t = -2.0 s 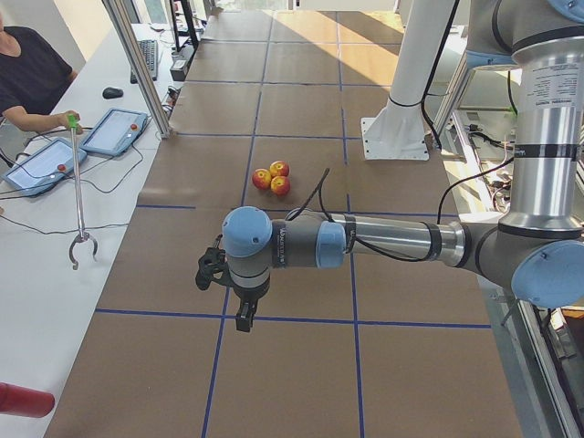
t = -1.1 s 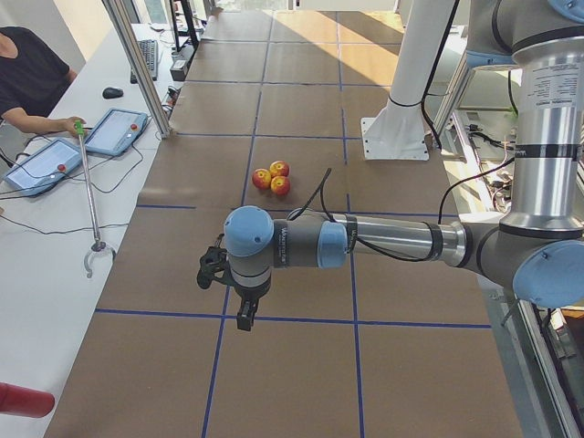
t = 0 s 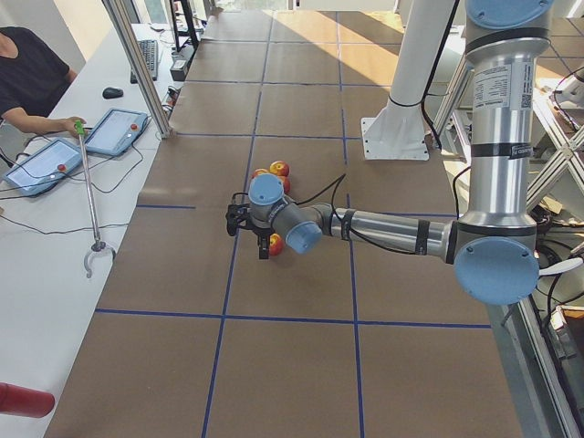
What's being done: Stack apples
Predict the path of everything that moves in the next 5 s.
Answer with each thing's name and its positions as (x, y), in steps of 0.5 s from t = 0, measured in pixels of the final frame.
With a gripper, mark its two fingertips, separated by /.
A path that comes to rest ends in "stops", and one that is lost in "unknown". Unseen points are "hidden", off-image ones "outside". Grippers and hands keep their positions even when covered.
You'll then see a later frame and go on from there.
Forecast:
red-yellow apple: (273, 245) (273, 245) (273, 245) (273, 245) (273, 242) (272, 212) (271, 182) (271, 169) stops
robot gripper: (264, 258)/(266, 245) (266, 257)/(268, 243) (268, 256)/(271, 242) (270, 255)/(272, 242) (271, 253)/(273, 239) (271, 222)/(272, 210) (271, 192)/(272, 180) (272, 178)/(273, 167) stops

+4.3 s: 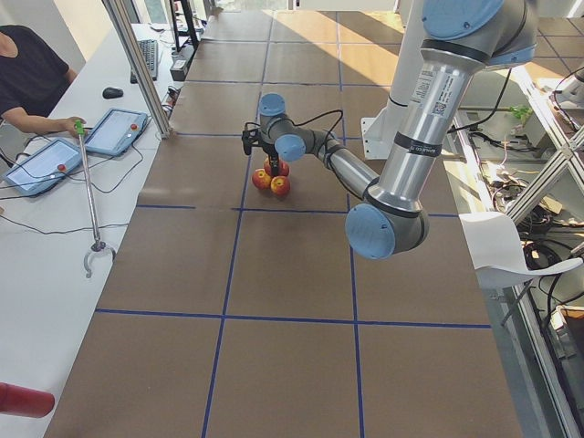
robot gripper: (274, 176)/(275, 166) (273, 176)/(275, 166) (273, 177)/(275, 165) (273, 177)/(275, 165) (266, 188)/(268, 176) (258, 199)/(261, 187) (253, 223)/(257, 211) (253, 266)/(257, 252) (252, 309)/(257, 293) (251, 327)/(256, 310) (250, 330)/(255, 314)

